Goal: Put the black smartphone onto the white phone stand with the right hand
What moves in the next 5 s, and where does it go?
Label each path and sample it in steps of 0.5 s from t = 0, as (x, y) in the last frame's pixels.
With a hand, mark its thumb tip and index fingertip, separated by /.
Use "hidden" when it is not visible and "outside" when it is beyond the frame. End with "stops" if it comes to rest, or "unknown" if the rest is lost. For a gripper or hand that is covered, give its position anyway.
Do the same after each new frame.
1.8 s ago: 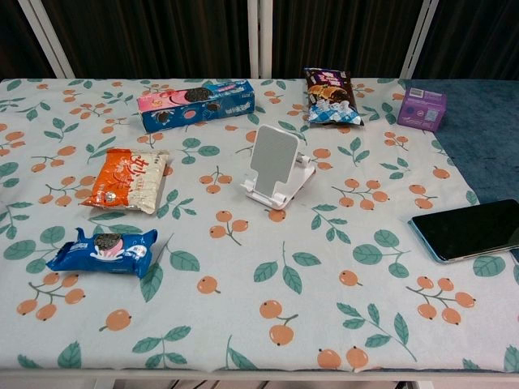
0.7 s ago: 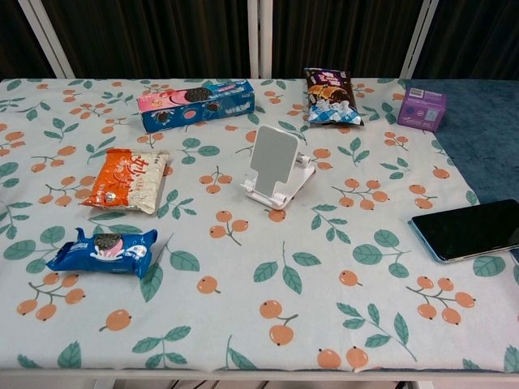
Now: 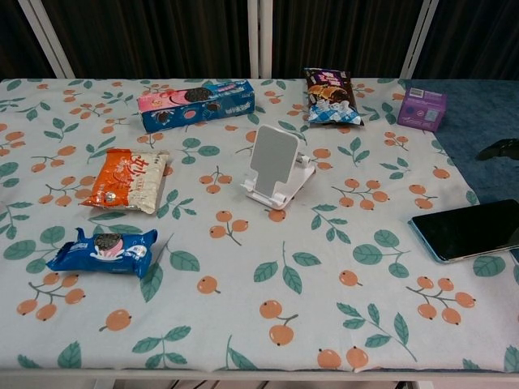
black smartphone: (478, 230) (478, 230) (478, 230) (478, 230) (477, 229) (474, 223) (471, 212) (459, 109) (409, 25) (334, 28) (307, 62)
right robot hand: (517, 239)/(478, 157) (517, 249)/(458, 169) (510, 254)/(453, 190) (506, 254)/(458, 200) (502, 248)/(460, 204) (499, 245)/(459, 201) (496, 237)/(459, 189) (494, 130)/(445, 80) (449, 34)/(390, 0) (374, 15)/(313, 3) (349, 42)/(288, 21)

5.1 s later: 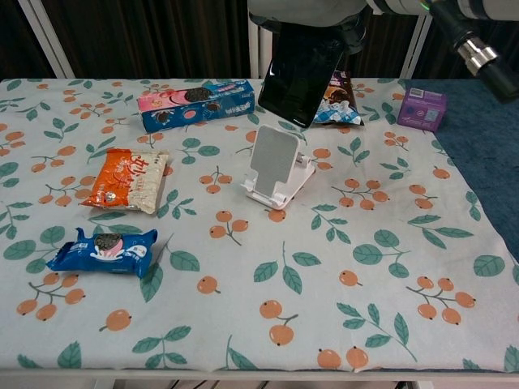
black smartphone: (302, 68) (289, 91) (288, 104) (289, 117) (290, 129) (282, 136) (280, 142) (278, 144) (279, 146) (283, 143) (284, 138)
right robot hand: (345, 49)/(284, 28) (328, 69)/(270, 49) (323, 83)/(268, 63) (323, 98)/(268, 78) (322, 112)/(268, 92) (315, 120)/(261, 101) (312, 127)/(258, 107) (310, 131)/(256, 111) (310, 133)/(257, 113) (316, 130)/(262, 112) (325, 126)/(229, 119)

